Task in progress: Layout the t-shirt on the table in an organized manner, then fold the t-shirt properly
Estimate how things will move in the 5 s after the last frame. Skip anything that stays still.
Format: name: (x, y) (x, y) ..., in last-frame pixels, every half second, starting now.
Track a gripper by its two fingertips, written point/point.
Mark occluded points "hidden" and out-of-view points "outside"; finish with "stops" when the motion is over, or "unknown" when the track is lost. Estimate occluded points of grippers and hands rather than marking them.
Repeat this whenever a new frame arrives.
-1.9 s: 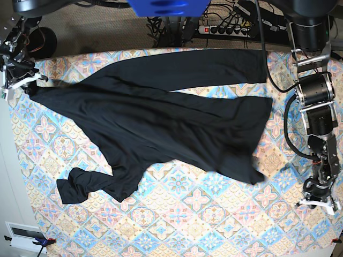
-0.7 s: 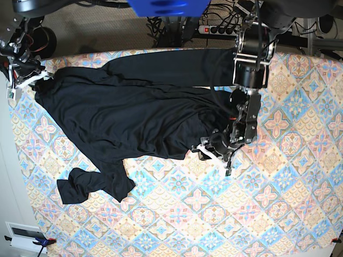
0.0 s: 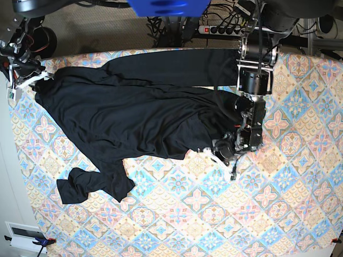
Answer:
black long-sleeve t-shirt: (149, 112) (149, 112) (149, 112) (149, 113) (153, 116) (165, 120) (173, 122) (176, 123) (178, 124) (178, 124) (176, 125)
robot's left gripper: (212, 159)/(211, 159) (249, 191)/(249, 191) (221, 162)/(211, 160) (210, 153)/(204, 152) (234, 178)/(234, 178) (280, 203)/(280, 203) (293, 204)/(292, 205) (297, 204)/(296, 204) (304, 202)/(304, 202) (301, 196)/(301, 196) (300, 189)/(299, 189)
robot's right gripper: (43, 87)/(42, 87) (43, 87)/(42, 87) (43, 87)/(42, 87) (43, 87)/(42, 87) (43, 87)/(42, 87) (64, 90)/(64, 90) (62, 85)/(56, 84) (83, 138)/(75, 139) (105, 141)/(95, 144) (113, 141)/(104, 145) (95, 155)/(95, 156)

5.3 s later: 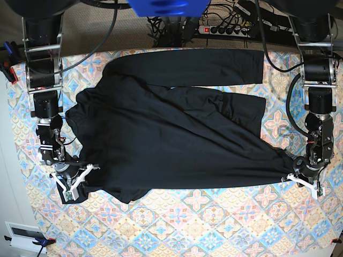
black long-sleeve t-shirt: (171, 126) (165, 127) (163, 124) (163, 124) (164, 124) (171, 121) (188, 117) stops
robot's left gripper: (299, 184)/(298, 185) (296, 174)/(295, 174) (293, 162)/(286, 164) (274, 117)/(266, 119) (260, 113)/(260, 114) (295, 109)/(295, 109) (315, 84)/(315, 84) (321, 92)/(316, 94) (324, 127)/(318, 131) (310, 149)/(303, 152) (276, 148)/(267, 147)
robot's right gripper: (87, 180)/(87, 180) (71, 200)/(70, 200) (80, 182)/(72, 182) (74, 165)/(66, 165) (87, 148)/(78, 149) (94, 141)/(84, 143) (114, 123)/(106, 126) (104, 131)/(94, 132) (98, 116)/(86, 116) (95, 128)/(83, 128) (94, 123)/(83, 122)

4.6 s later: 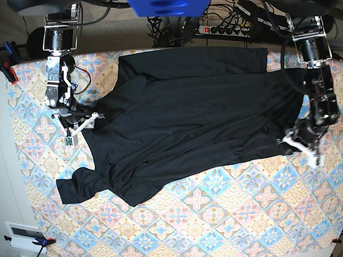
black long-sleeve t-shirt: (188, 117) (188, 117) (188, 117) (188, 117) (193, 120) stops
robot's left gripper: (296, 152)/(288, 154) (277, 147)/(269, 146) (266, 146)/(257, 143) (268, 136)/(258, 133) (294, 166)/(293, 166) (305, 176)/(303, 176) (319, 169)/(306, 174) (300, 150)/(288, 151) (300, 168)/(299, 168) (301, 156)/(292, 157) (290, 155)/(289, 155)
robot's right gripper: (95, 127)/(83, 126) (95, 123)/(83, 123) (95, 123)/(84, 122) (96, 123)/(84, 122) (96, 123)/(84, 122) (96, 122)/(84, 122) (96, 122)/(84, 122) (100, 121)/(88, 122) stops

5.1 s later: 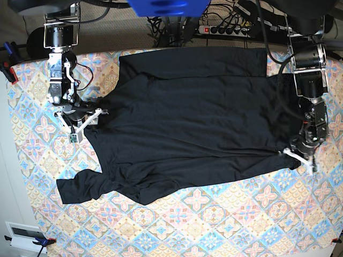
black long-sleeve t-shirt: (195, 122) (196, 122) (197, 123) (197, 123) (197, 123) (199, 122) stops
robot's left gripper: (296, 160)/(295, 160) (322, 190)/(319, 192) (318, 164)/(306, 170) (308, 100)/(297, 106) (296, 93)/(295, 94) (310, 78)/(309, 79) (316, 79)/(315, 79) (317, 83)/(313, 84) (327, 85)/(323, 86) (328, 79)/(324, 81) (320, 69)/(317, 71)
robot's right gripper: (100, 122)/(88, 122) (100, 122)/(88, 122) (103, 121)/(91, 121) (103, 120)/(91, 121) (104, 119)/(92, 120) (104, 117)/(92, 118) (105, 116)/(93, 117) (102, 131)/(90, 132) (105, 114)/(93, 115) (110, 99)/(98, 101) (110, 99)/(97, 100)

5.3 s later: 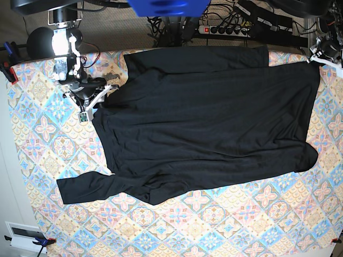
robot's left gripper: (316, 63)/(312, 65) (313, 60)/(307, 64) (311, 59)/(306, 64) (309, 61)/(303, 66) (308, 61)/(303, 66) (317, 68)/(312, 73) (316, 66)/(311, 71) (316, 63)/(311, 69) (311, 67)/(306, 72) (309, 71)/(309, 71) (328, 86)/(328, 86)
robot's right gripper: (107, 100)/(101, 101) (106, 100)/(105, 100) (106, 100)/(105, 100) (106, 100)/(105, 100) (106, 100)/(105, 100) (106, 100)/(105, 100) (109, 104)/(108, 105) (109, 104)/(108, 104) (110, 104)/(108, 104) (110, 104)/(109, 104) (113, 101)/(112, 101)

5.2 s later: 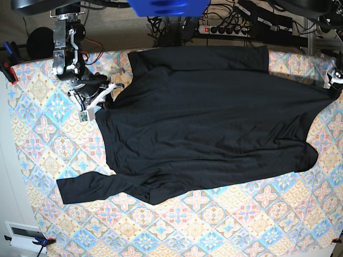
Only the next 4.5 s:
black long-sleeve t-shirt: (202, 123) (202, 123) (202, 123) (201, 122) (201, 122) (201, 122) (198, 129) (197, 133) stops
robot's left gripper: (332, 95)/(331, 96) (331, 100)/(331, 100) (329, 98)/(329, 98) (329, 98)/(329, 98) (327, 95)/(327, 95) (327, 90)/(327, 90) (334, 114)/(334, 114) (327, 132)/(327, 132) (305, 144)/(305, 145) (309, 126)/(307, 128)
robot's right gripper: (111, 103)/(110, 104) (110, 98)/(102, 99) (121, 97)/(111, 95) (122, 103)/(114, 101) (108, 102)/(108, 102) (104, 88)/(104, 88) (102, 116)/(102, 116) (102, 114)/(101, 114) (99, 133)/(99, 133) (103, 122)/(98, 121)

